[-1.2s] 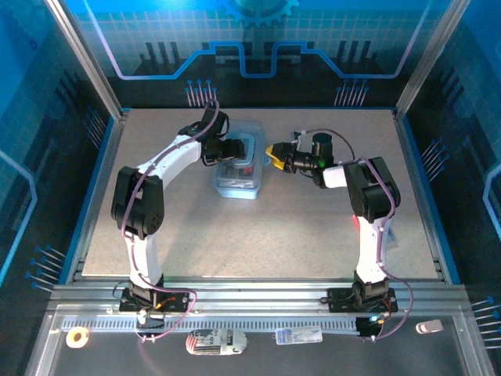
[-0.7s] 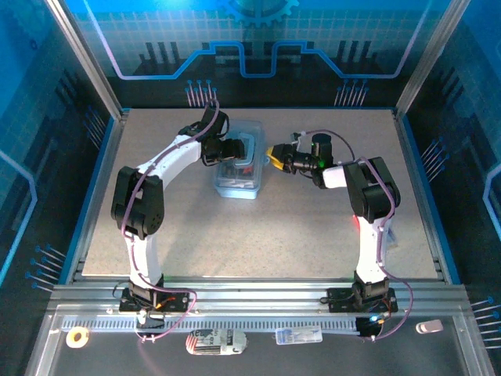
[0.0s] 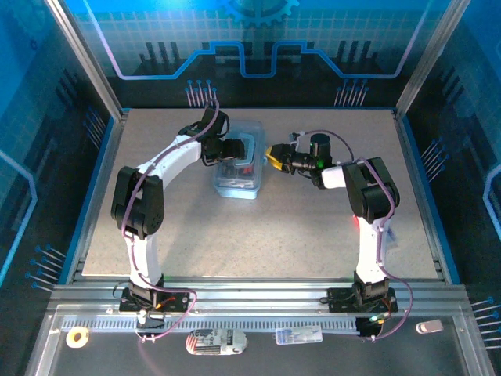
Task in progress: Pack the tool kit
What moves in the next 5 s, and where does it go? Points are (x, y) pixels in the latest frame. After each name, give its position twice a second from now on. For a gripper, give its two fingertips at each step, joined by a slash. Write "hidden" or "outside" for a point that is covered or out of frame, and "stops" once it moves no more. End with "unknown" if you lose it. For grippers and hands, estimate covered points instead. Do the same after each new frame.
translucent blue plastic toolbox: (240, 160) (240, 160) (240, 159) (240, 159) (240, 159) (240, 159) (240, 158) (240, 158) (240, 158) (240, 158) (256, 157)
robot's left gripper: (221, 160)/(239, 157) (221, 160)/(239, 157) (222, 159)/(239, 157) (222, 159)/(239, 157) (222, 159)/(239, 157) (222, 159)/(239, 157) (222, 159)/(240, 157) (222, 159)/(240, 156) (222, 159)/(240, 156) (223, 159)/(241, 156) (238, 157)/(256, 154)
robot's right gripper: (266, 153)/(268, 159) (266, 154)/(268, 159) (263, 153)/(267, 157) (262, 154)/(267, 157) (262, 160)/(267, 163) (260, 153)/(265, 157) (260, 152)/(264, 157) (265, 152)/(268, 156) (269, 160)/(269, 161) (264, 161)/(264, 162) (292, 156)/(292, 156)

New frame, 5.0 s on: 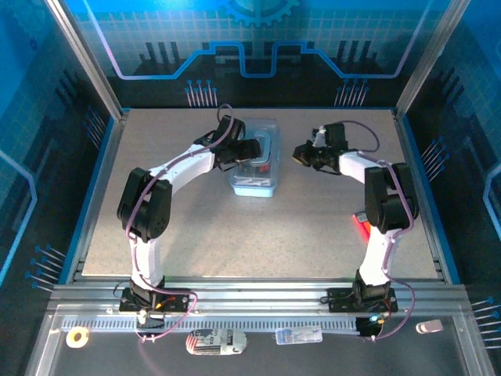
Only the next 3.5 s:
robot's left gripper: (238, 157)/(255, 154) (235, 162)/(259, 157) (214, 153)/(241, 150) (187, 173)/(214, 174) (158, 174)/(185, 171) (159, 178)/(184, 175) (161, 176)/(187, 175) (164, 175)/(189, 174)
robot's right gripper: (291, 156)/(292, 156) (307, 158)/(308, 159) (314, 134)/(332, 145) (290, 162)/(316, 151) (313, 169)/(340, 160) (324, 174)/(351, 168) (323, 179)/(349, 174) (322, 176)/(348, 171)

